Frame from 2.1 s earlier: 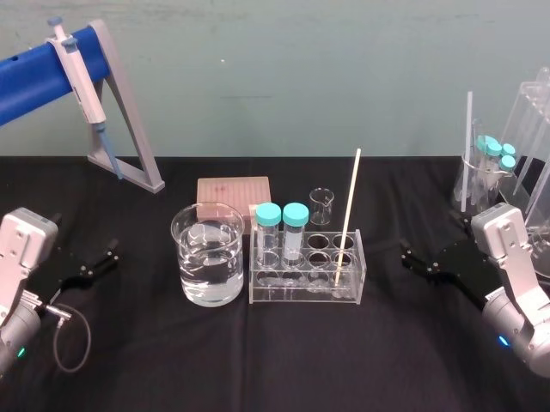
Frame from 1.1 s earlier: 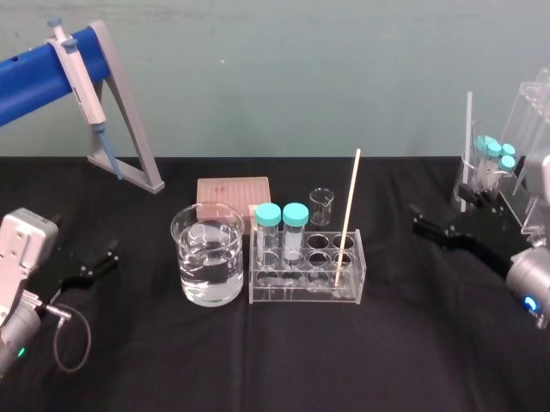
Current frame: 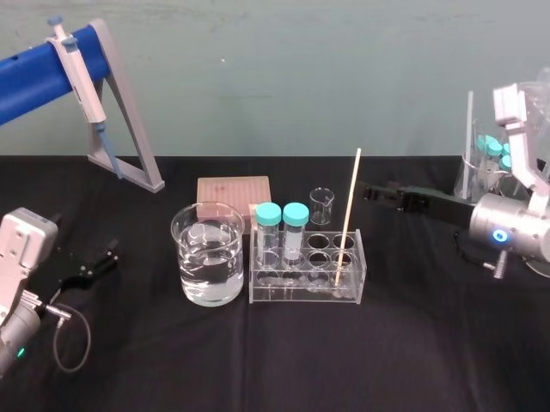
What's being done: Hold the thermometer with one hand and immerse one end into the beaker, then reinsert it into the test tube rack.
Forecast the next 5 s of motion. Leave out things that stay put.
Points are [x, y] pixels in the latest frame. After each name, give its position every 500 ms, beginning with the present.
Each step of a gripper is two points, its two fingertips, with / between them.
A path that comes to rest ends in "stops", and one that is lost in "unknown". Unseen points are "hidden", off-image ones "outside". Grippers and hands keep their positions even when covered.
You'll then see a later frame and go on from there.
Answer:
thin wooden stick (thermometer): [347, 217] [347, 217] [347, 217] [348, 217] [348, 212] [350, 192] [362, 174] [342, 122] [290, 82] [209, 135] [191, 175]
robot's right gripper: [354, 184]/[384, 185] [329, 190]/[360, 192] [326, 181]/[350, 183] [339, 180]/[348, 181] [343, 181]/[345, 181] [343, 160]/[346, 160] [355, 145]/[357, 144] [366, 76]/[368, 75] [277, 37]/[280, 36] [188, 104]/[191, 102] [172, 145]/[174, 143]

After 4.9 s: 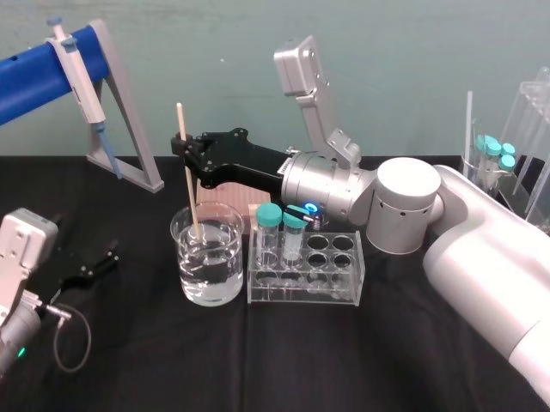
thin wooden stick (thermometer): [189, 173] [200, 183] [205, 188] stops
robot's right gripper: [171, 141]/[174, 139] [183, 162]/[185, 159] [188, 162]/[191, 160] stops

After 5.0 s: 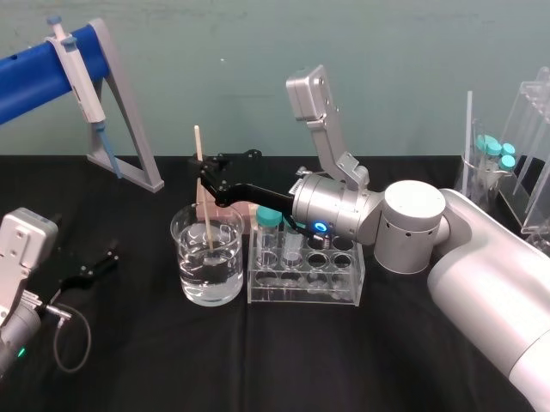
thin wooden stick (thermometer): [205, 188] [205, 188] [198, 176] [243, 118] [335, 81] [363, 123] [370, 159] [355, 160] [355, 173] [352, 181] [352, 193]
robot's right gripper: [188, 162]/[190, 160] [188, 162]/[190, 160] [182, 147]/[184, 145] [215, 60]/[218, 58] [329, 34]/[332, 32] [358, 89]/[361, 88] [361, 128]/[363, 126] [346, 129]/[349, 127] [345, 142]/[348, 140] [342, 150]/[344, 148] [345, 162]/[347, 160]

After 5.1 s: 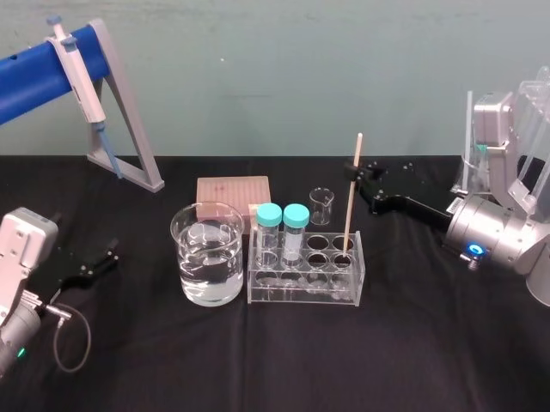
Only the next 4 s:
thin wooden stick (thermometer): [352, 195] [347, 204] [349, 212] [352, 209] [356, 204] [353, 216] [358, 221] stops
robot's right gripper: [344, 166]/[346, 164] [338, 176]/[340, 175] [340, 186]/[342, 184] [334, 188]/[345, 180] [329, 190]/[354, 170] [329, 190]/[360, 167] [361, 156]/[397, 133] [400, 138]/[440, 115] [424, 178]/[472, 167]

